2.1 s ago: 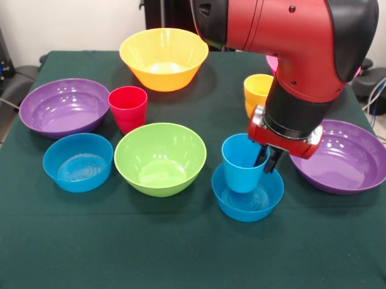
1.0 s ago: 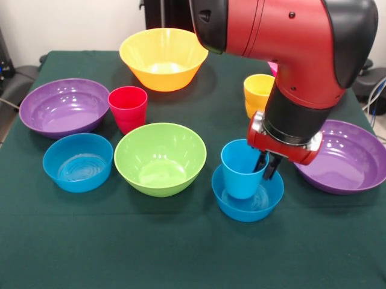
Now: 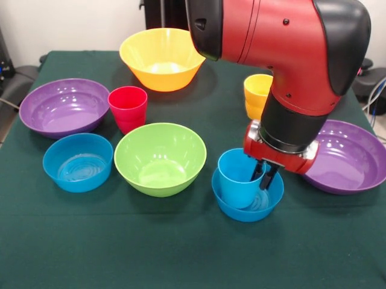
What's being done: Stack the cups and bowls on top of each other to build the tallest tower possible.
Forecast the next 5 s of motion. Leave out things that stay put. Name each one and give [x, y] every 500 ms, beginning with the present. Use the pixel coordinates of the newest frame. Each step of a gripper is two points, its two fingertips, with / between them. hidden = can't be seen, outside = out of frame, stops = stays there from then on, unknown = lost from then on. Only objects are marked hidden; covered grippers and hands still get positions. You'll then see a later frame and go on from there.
blue cup: [241, 178] [247, 182] [251, 187] [247, 180] [242, 173] [243, 174] [244, 175] [248, 178] [253, 181] [255, 182] [258, 182]
gripper: [254, 187]/[254, 187] [259, 193]/[259, 193] [263, 199]/[263, 199] [262, 193]/[262, 193] [255, 180]/[255, 180] [255, 184]/[255, 184] [256, 184]/[256, 184] [258, 188]/[258, 188] [265, 191]/[265, 191] [266, 191]/[266, 191] [271, 190]/[271, 190]

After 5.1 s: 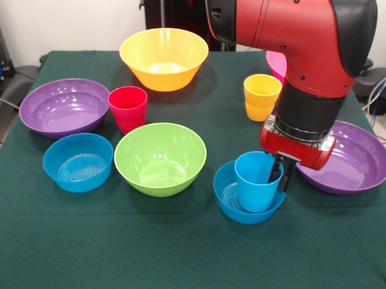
blue cup: [258, 182] [258, 182] [257, 181] [255, 180] [250, 180] [246, 180] [246, 180] [246, 180] [248, 181] stops
gripper: [271, 190]/[271, 190] [271, 190]/[271, 190] [270, 189]/[270, 189] [269, 189]/[269, 189] [263, 192]/[263, 192] [258, 192]/[258, 192] [258, 191]/[258, 191] [258, 191]/[258, 191] [258, 191]/[258, 191] [268, 196]/[245, 185] [266, 196]/[244, 185]

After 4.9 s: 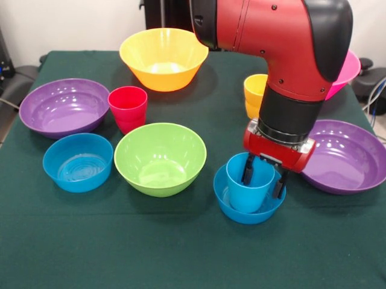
gripper: [266, 196]/[244, 185] [266, 196]/[244, 185] [267, 191]/[245, 179] [263, 172]/[240, 161] [268, 150]/[244, 138] [270, 134]/[246, 124] [270, 117]/[246, 107] [245, 116]/[224, 105] [216, 120]/[196, 109] [197, 124]/[178, 113] [184, 127]/[165, 118]

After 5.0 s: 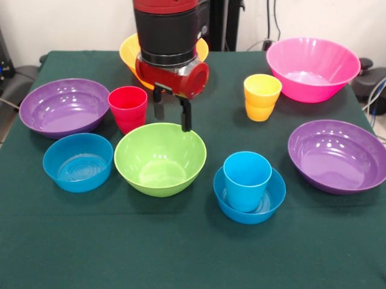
green bowl: [160, 160] [160, 160] [160, 160] [159, 157] [156, 153] [153, 151] stops
gripper: [182, 127]/[164, 118] [170, 130]/[152, 122] [169, 134]/[151, 127] [167, 138]/[149, 131] [162, 148]/[144, 142] [157, 149]/[139, 143] [162, 133]/[144, 128] [165, 119]/[145, 114] [153, 127]/[132, 122] [135, 159]/[114, 154] [138, 172]/[117, 167]

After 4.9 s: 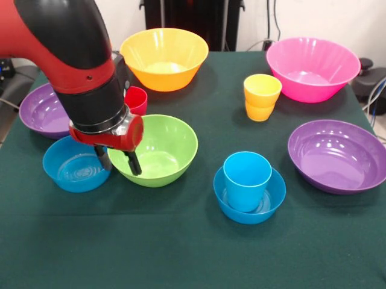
green bowl: [153, 150] [156, 149] [156, 147] [156, 147] [156, 147] [156, 147] [156, 147] [155, 146] [155, 146] [159, 142] [162, 140]
gripper: [137, 169]/[116, 165] [141, 170]/[120, 165] [138, 155]/[117, 151] [138, 141]/[116, 136] [138, 129]/[116, 125] [130, 133]/[108, 128] [127, 143]/[106, 138] [126, 165]/[105, 160] [123, 171]/[103, 165] [124, 167]/[104, 161] [117, 157]/[98, 151]

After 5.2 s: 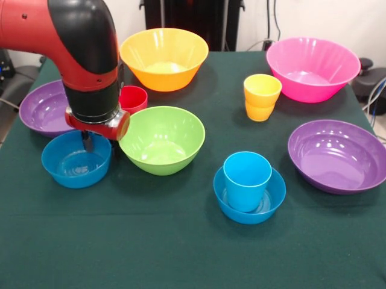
small blue bowl: [77, 159] [75, 160] [74, 160] [72, 161] [70, 163] [69, 166] [67, 170] [65, 174] stops
gripper: [116, 155]/[98, 148] [114, 157]/[96, 151] [114, 157]/[95, 151] [112, 159]/[94, 153] [112, 160]/[94, 154] [111, 164]/[93, 158] [111, 167]/[92, 161] [111, 172]/[92, 165] [115, 178]/[96, 172] [119, 180]/[99, 174] [110, 179]/[105, 177]

